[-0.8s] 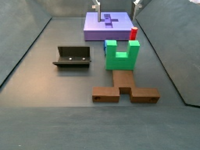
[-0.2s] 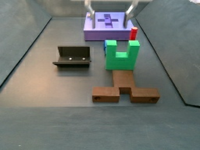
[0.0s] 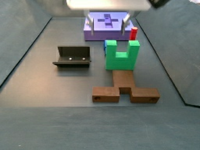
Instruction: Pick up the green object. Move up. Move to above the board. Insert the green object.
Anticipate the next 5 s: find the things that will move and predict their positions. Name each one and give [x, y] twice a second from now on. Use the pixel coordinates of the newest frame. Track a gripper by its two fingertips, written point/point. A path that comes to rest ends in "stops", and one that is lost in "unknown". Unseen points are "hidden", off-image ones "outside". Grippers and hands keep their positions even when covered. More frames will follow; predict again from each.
green U-shaped block: [122, 56] [122, 56] [121, 56] [120, 56] [120, 55] [120, 54] [122, 50] [125, 29] [128, 9] hidden hidden
gripper: [93, 34]/[120, 35] [94, 41]/[120, 41] [95, 49]/[119, 50] [103, 52]/[113, 52] [102, 52]/[113, 52] [102, 49]/[113, 50] [104, 51]/[114, 51] [104, 30]/[116, 30] outside outside outside

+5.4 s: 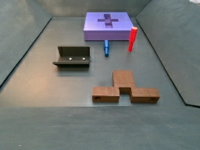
green U-shaped block: hidden hidden hidden hidden [115, 2] [114, 4] [109, 2] [106, 3] [105, 6] [106, 8] [109, 11]
gripper: outside outside outside outside outside outside outside outside [92, 0]/[100, 0] [94, 4]/[102, 3] [97, 6]/[105, 7]

